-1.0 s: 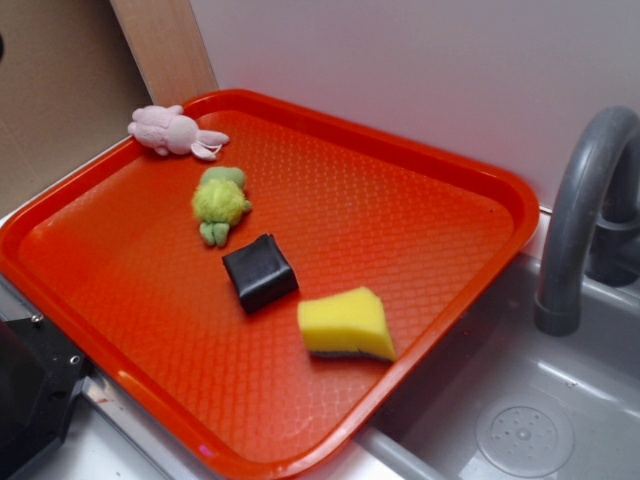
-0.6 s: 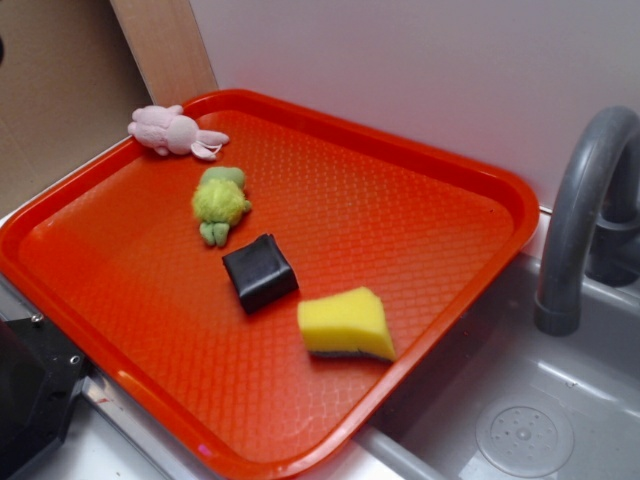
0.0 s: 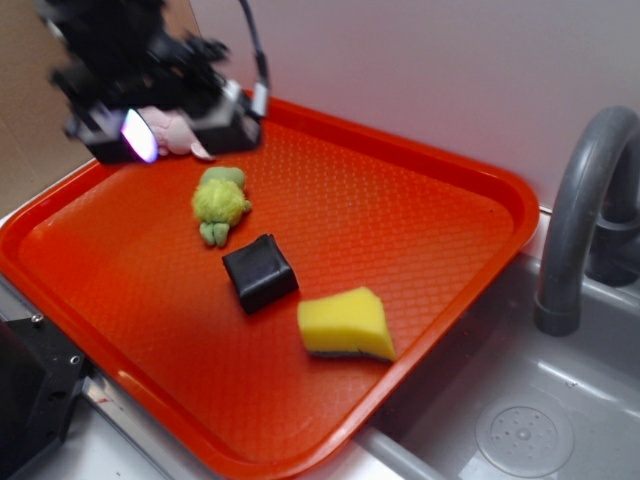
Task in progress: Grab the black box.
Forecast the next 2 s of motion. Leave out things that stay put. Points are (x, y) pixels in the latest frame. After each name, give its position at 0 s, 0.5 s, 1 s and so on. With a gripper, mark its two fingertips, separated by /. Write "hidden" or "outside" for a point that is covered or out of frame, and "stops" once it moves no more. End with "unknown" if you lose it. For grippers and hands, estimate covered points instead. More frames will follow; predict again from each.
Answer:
black box: (260, 273) (263, 271) (276, 260) (233, 157) (190, 54)
robot's right gripper: (142, 149)/(222, 139) (200, 285)/(279, 257) (246, 305)/(325, 282) (276, 285)/(339, 275) (220, 109)/(267, 100)

